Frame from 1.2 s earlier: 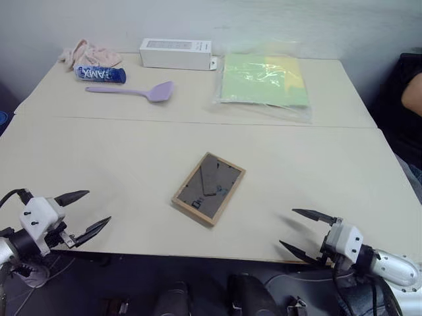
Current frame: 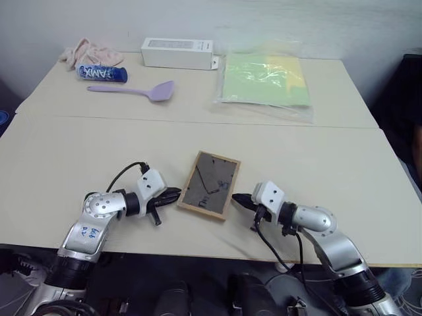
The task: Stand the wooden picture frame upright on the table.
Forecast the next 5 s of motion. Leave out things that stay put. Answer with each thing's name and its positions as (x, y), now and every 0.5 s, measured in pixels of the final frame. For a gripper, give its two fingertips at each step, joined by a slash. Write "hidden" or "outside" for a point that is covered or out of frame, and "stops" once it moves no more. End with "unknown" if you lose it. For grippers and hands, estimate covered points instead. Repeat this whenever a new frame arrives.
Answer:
wooden picture frame: (210, 185) (212, 187) (217, 188) (219, 186) (221, 186) (219, 181) (215, 172) (220, 174) (207, 188) (209, 190) (211, 182)
left gripper: (181, 190)/(181, 195) (180, 199)/(182, 204) (186, 202)/(188, 202) (200, 204)/(204, 199) (208, 204)/(214, 198) (202, 199)/(206, 198) (196, 193)/(200, 195) (200, 194)/(204, 195) (188, 204)/(191, 202) (188, 205)/(192, 201) (187, 201)/(194, 189)
right gripper: (233, 195)/(232, 197) (239, 196)/(238, 198) (244, 201)/(244, 203) (242, 204)/(242, 206) (243, 203)/(242, 206) (246, 186)/(243, 197) (238, 165)/(228, 192) (222, 172)/(213, 204) (252, 150)/(244, 189) (236, 161)/(231, 194) (230, 169)/(228, 185)

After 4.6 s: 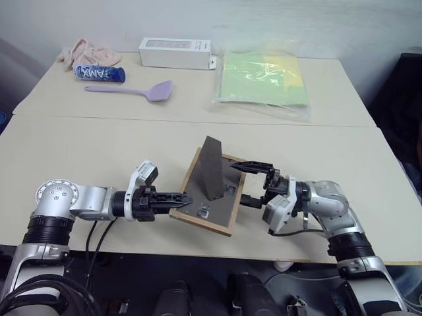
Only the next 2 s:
wooden picture frame: (210, 190) (211, 180) (231, 138) (230, 147) (233, 147)
left gripper: (189, 204)/(193, 200) (187, 201)/(194, 186) (128, 165)/(144, 180) (152, 167)/(166, 191) (138, 177)/(153, 201)
right gripper: (230, 165)/(226, 196) (230, 170)/(228, 182) (241, 155)/(233, 165) (237, 163)/(229, 169) (255, 166)/(242, 186)

